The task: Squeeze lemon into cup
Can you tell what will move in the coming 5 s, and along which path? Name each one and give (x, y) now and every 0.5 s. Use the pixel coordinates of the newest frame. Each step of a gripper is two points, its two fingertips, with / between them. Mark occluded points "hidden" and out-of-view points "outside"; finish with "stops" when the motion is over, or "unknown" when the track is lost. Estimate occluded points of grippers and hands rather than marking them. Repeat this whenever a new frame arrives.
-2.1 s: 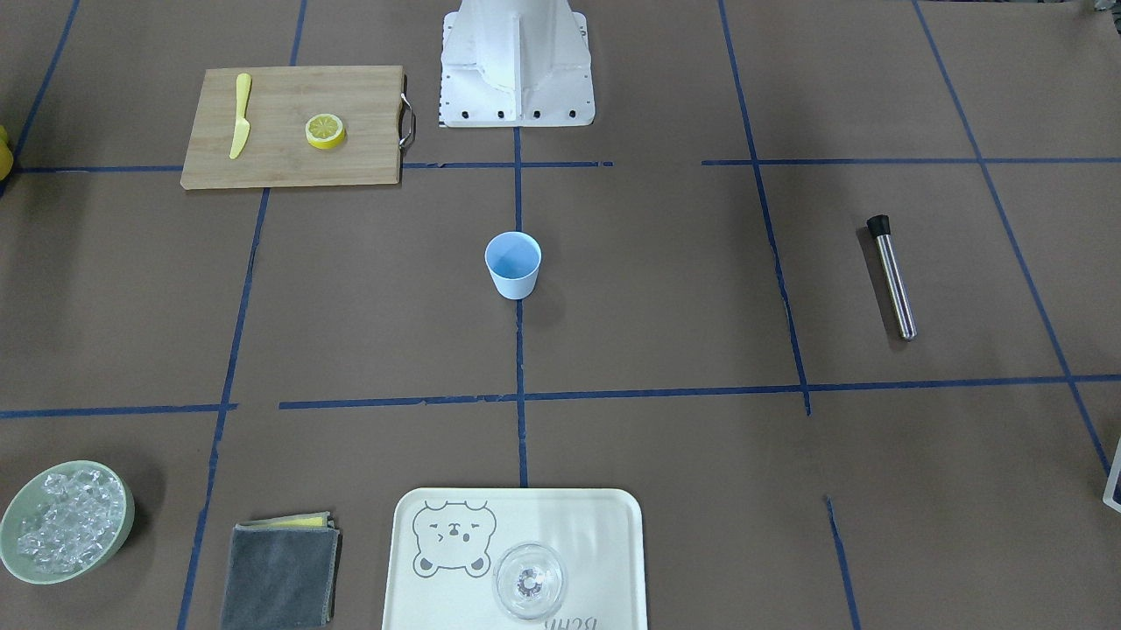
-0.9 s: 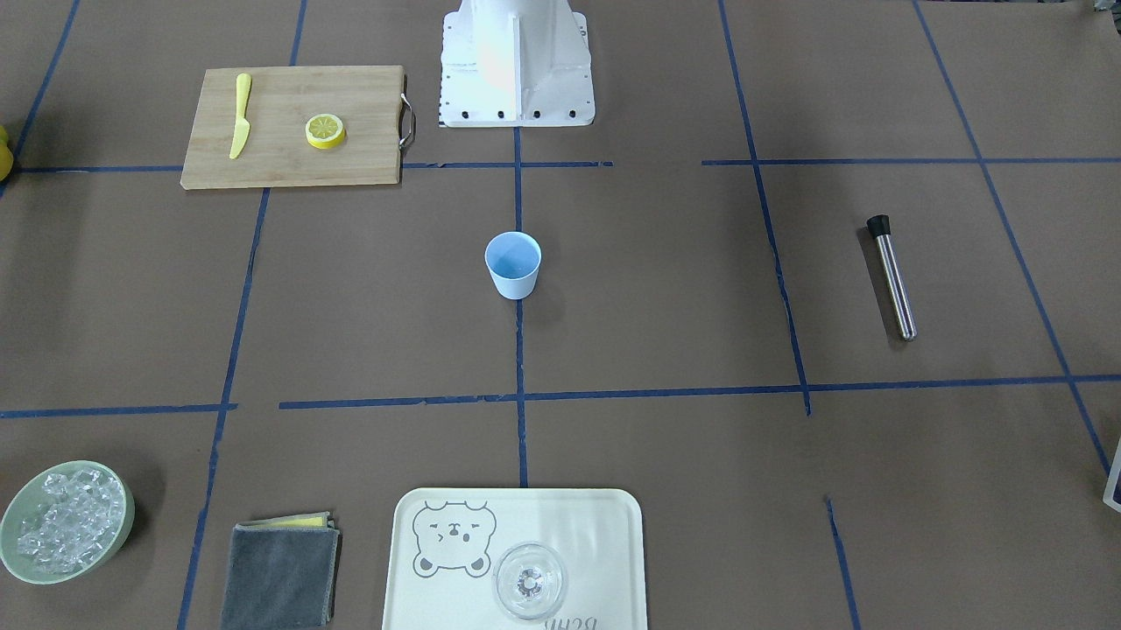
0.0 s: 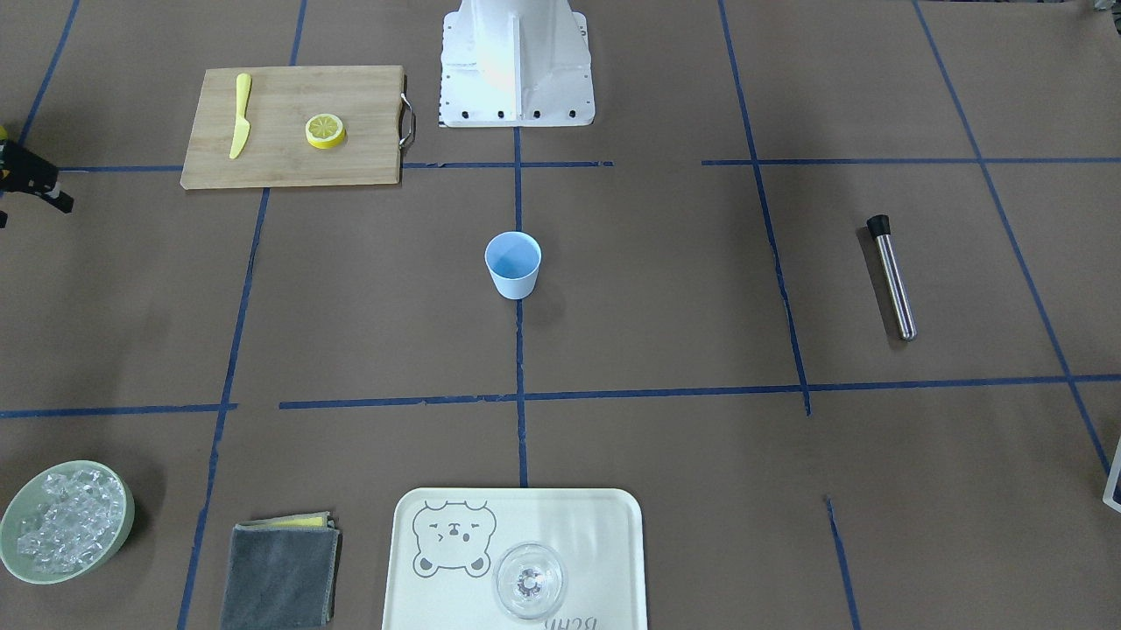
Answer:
robot's right gripper: (59, 210)/outside (236, 165)/(178, 175) (338, 145)/(282, 151) (359, 138)/(304, 141) (350, 140)/(295, 142) (351, 132)/(296, 133) (349, 135)/(295, 135) (348, 137)/(298, 137) (343, 138)/(308, 139) (337, 131)/(313, 132) (333, 129)/(315, 130)

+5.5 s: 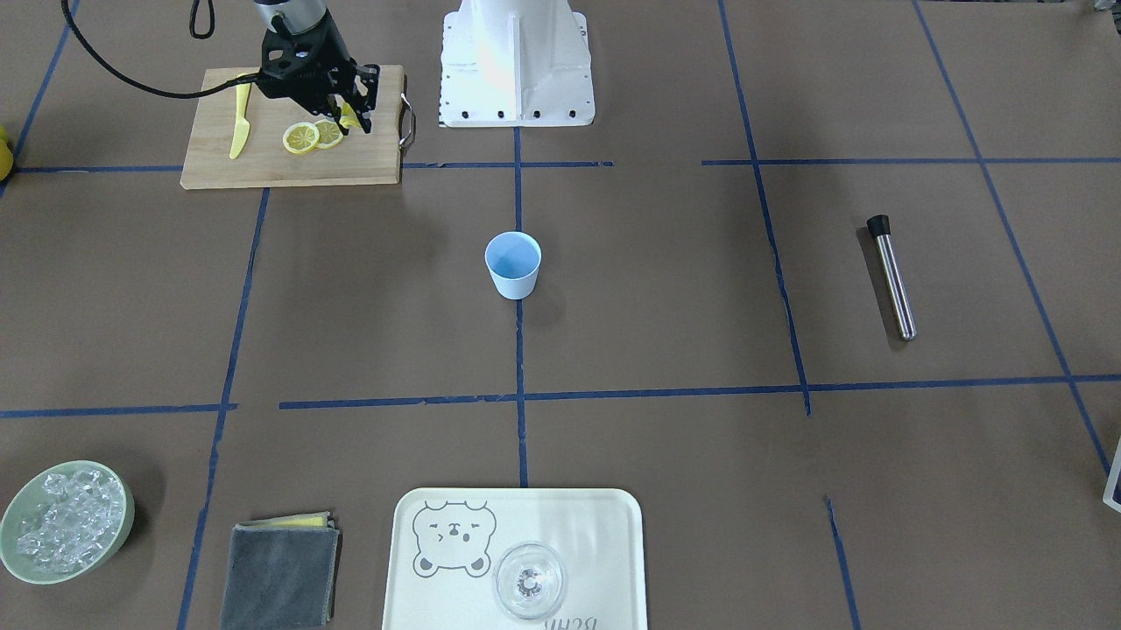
lemon slice: (347, 115) (412, 158) (478, 200) (498, 222) (502, 236) (505, 243) (507, 245) (509, 254) (512, 264) stops
robot's left gripper: outside outside outside outside outside outside outside outside outside (1118, 223)/(1051, 200) (1005, 269)/(950, 253)
robot's right gripper: (375, 134)/(356, 136) (450, 168)/(429, 169) (507, 224)/(485, 222) (524, 254)/(501, 252) (519, 261)/(494, 258) (522, 259)/(492, 256) (529, 256)/(488, 251) (532, 252)/(484, 247) (488, 260)/(428, 252) (377, 273)/(313, 268) (258, 274)/(190, 272)

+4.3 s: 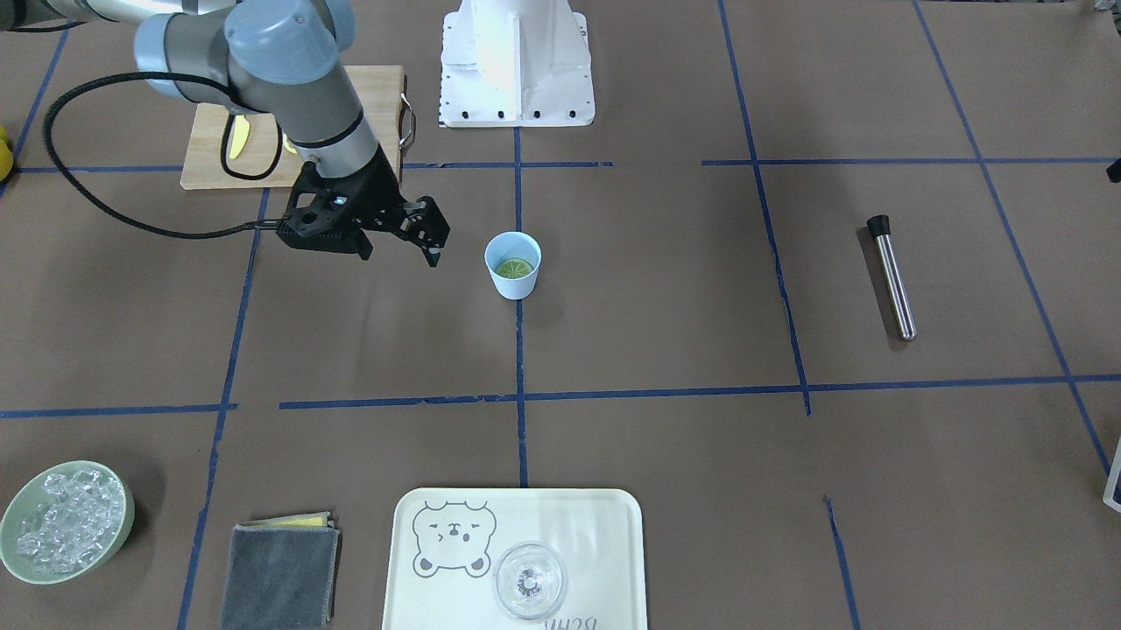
steel muddler with black tip: (892, 277) (892, 277) (892, 277) (892, 277) (892, 277) (893, 277) (892, 276) (856, 266) (821, 256) (719, 239) (584, 216)
robot's left gripper: outside/(1112, 178) (1062, 245)/(1000, 222) (968, 287)/(916, 280) (944, 307)/(894, 305) (934, 313)/(886, 312) (921, 311)/(879, 309) (905, 312)/(885, 311) (882, 304)/(864, 301) (788, 279)/(769, 270) (636, 225)/(618, 210) (533, 207)/(515, 190)
robot's right gripper: (436, 263)/(375, 256) (310, 281)/(243, 278) (221, 263)/(152, 262) (206, 257)/(138, 255) stops

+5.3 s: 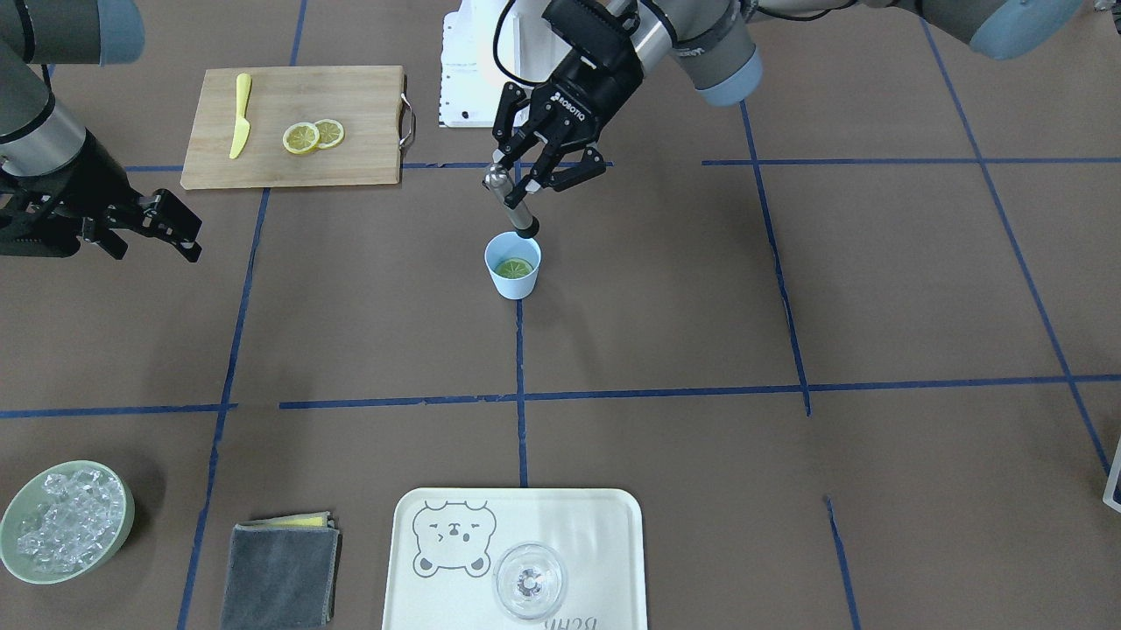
steel muddler with black tip: (513, 205) (506, 215) (499, 225) (500, 239) (503, 254) (503, 254) (492, 235) (530, 241) (585, 256) (641, 271) (725, 269)
robot's left gripper: (505, 208)/(487, 192) (497, 214)/(479, 200) (494, 224)/(476, 211) (492, 243)/(474, 231) (499, 258)/(481, 246) (499, 260)/(482, 248) (484, 240)/(467, 228) (470, 210)/(453, 198) (511, 248)/(492, 235) (651, 307)/(629, 294) (795, 304)/(773, 299)
robot's right gripper: (195, 256)/(127, 253) (194, 257)/(126, 254) (194, 258)/(126, 254) (194, 258)/(126, 255) (195, 258)/(127, 255) (196, 258)/(128, 255) (196, 257)/(128, 253) (196, 252)/(128, 249) (194, 247)/(126, 244) (187, 234)/(119, 231) (185, 235)/(117, 232)

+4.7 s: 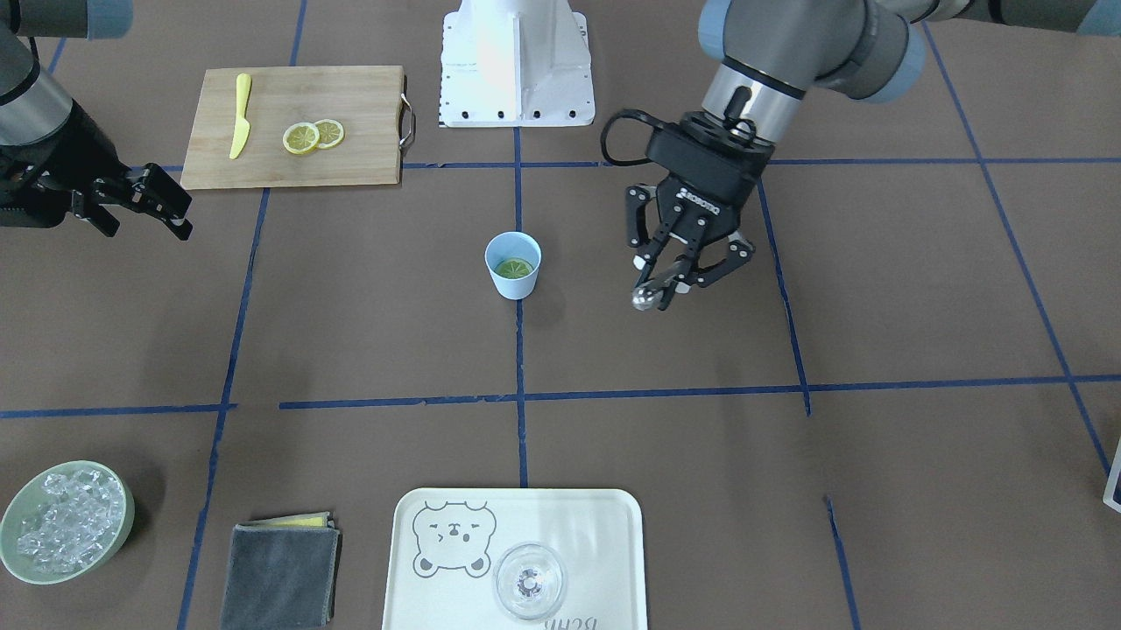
steel muddler with black tip: (662, 277) (763, 264) (864, 252) (871, 262) (877, 268) (876, 269) stops
robot's left gripper: (708, 313)/(687, 302) (836, 292)/(815, 289) (884, 285)/(866, 288) (892, 301)/(874, 302) (893, 301)/(875, 302) (893, 302)/(875, 303) (889, 303)/(871, 304) (882, 301)/(865, 301) (893, 299)/(855, 301) (901, 291)/(841, 291) (1002, 277)/(934, 269)
robot's right gripper: (186, 234)/(118, 231) (184, 236)/(116, 232) (182, 236)/(114, 232) (183, 235)/(115, 231) (183, 234)/(115, 230) (183, 235)/(116, 231) (183, 236)/(115, 231) (183, 236)/(115, 232) (184, 235)/(116, 231) (178, 235)/(109, 231) (97, 242)/(25, 242)

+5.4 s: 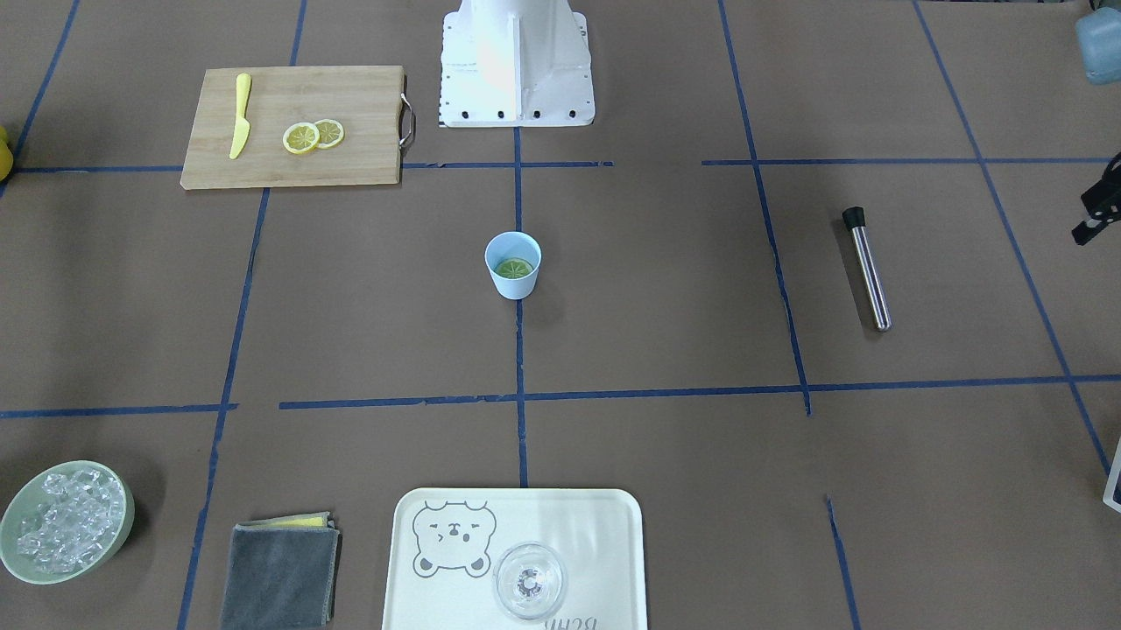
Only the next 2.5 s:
robot's left gripper: outside/(1077, 241) outside outside outside stops

